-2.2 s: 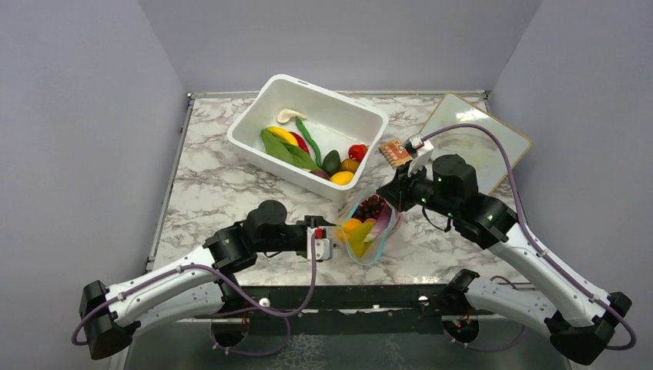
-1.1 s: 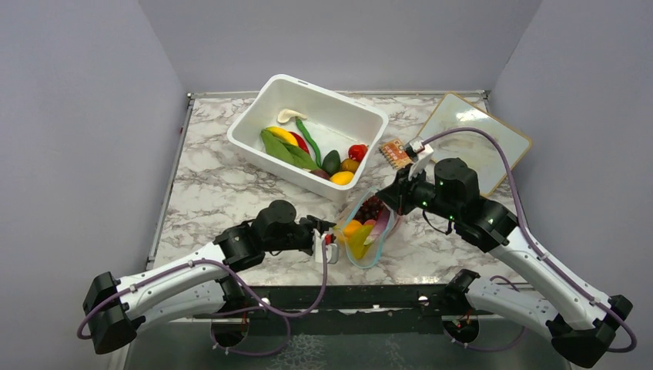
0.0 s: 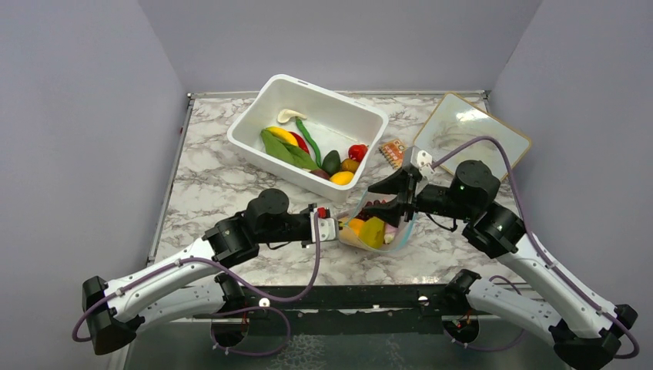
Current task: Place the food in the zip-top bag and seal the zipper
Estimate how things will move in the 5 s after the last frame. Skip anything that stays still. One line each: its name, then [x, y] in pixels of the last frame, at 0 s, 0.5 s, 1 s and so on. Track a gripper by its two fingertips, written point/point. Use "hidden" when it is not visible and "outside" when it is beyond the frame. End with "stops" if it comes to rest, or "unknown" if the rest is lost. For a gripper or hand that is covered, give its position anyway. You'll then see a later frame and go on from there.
robot's left gripper: [343, 227]/[343, 227] [344, 228]/[344, 229] [344, 227]/[344, 228] [341, 226]/[341, 227] [337, 223]/[338, 231] [336, 224]/[337, 233] [342, 226]/[342, 227] [342, 228]/[342, 229] [340, 228]/[340, 229] [337, 233]/[337, 233] [345, 227]/[345, 242]
robot's right gripper: [363, 208]/[367, 189] [354, 224]/[352, 207] [344, 232]/[341, 218] [341, 223]/[341, 221] [343, 223]/[342, 221] [345, 224]/[344, 222] [344, 226]/[343, 224] [344, 230]/[343, 222] [344, 228]/[343, 226] stops

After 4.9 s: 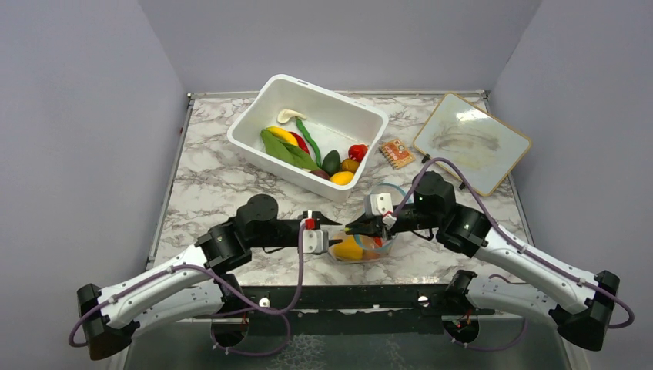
clear zip-top bag with blue zipper, filled with toy food: [367, 225] [366, 226] [367, 225] [365, 225] [363, 229] [357, 239] [354, 243] [350, 244] [340, 244] [333, 236] [329, 235]
robot's left gripper: [343, 226]/[343, 240] [347, 228]/[347, 228] [345, 224]/[345, 224] [346, 223]/[346, 223] [344, 223]/[344, 223] [335, 226]/[335, 227] [329, 211]/[334, 234] [341, 225]/[341, 225] [324, 220]/[324, 220] [307, 213]/[307, 214] [293, 209]/[293, 209]
robot's right gripper: [346, 230]/[345, 228] [347, 235]/[345, 220] [347, 229]/[344, 202] [342, 225]/[341, 210] [341, 220]/[340, 218] [346, 221]/[346, 219] [348, 224]/[348, 222] [342, 224]/[342, 222] [348, 218]/[348, 216] [360, 212]/[361, 210] [384, 207]/[385, 205]

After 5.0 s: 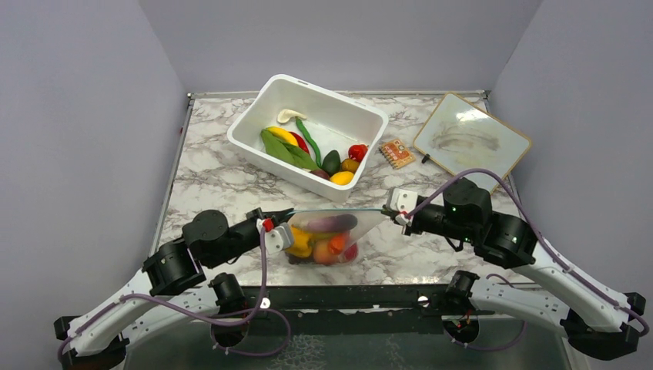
clear zip-top bag with blue zipper, filled with toy food: [329, 235] [334, 231] [317, 230] [311, 240] [311, 238] [318, 235] [345, 224] [351, 224] stops
robot's left gripper: [293, 209]/[293, 209] [295, 207]/[296, 207] [286, 196]/[286, 196] [287, 203]/[287, 203] [298, 179]/[315, 202] [310, 167]/[333, 188] [309, 170]/[334, 188] [299, 171]/[329, 190] [292, 171]/[323, 189] [293, 182]/[324, 196] [279, 176]/[311, 191]
robot's right gripper: [384, 207]/[384, 205] [389, 205]/[390, 203] [366, 245]/[366, 243] [358, 259]/[358, 257] [358, 251]/[358, 249] [366, 239]/[367, 239] [399, 233]/[401, 233] [406, 208]/[425, 210] [379, 207]/[404, 194] [357, 223]/[380, 206] [392, 183]/[422, 171]

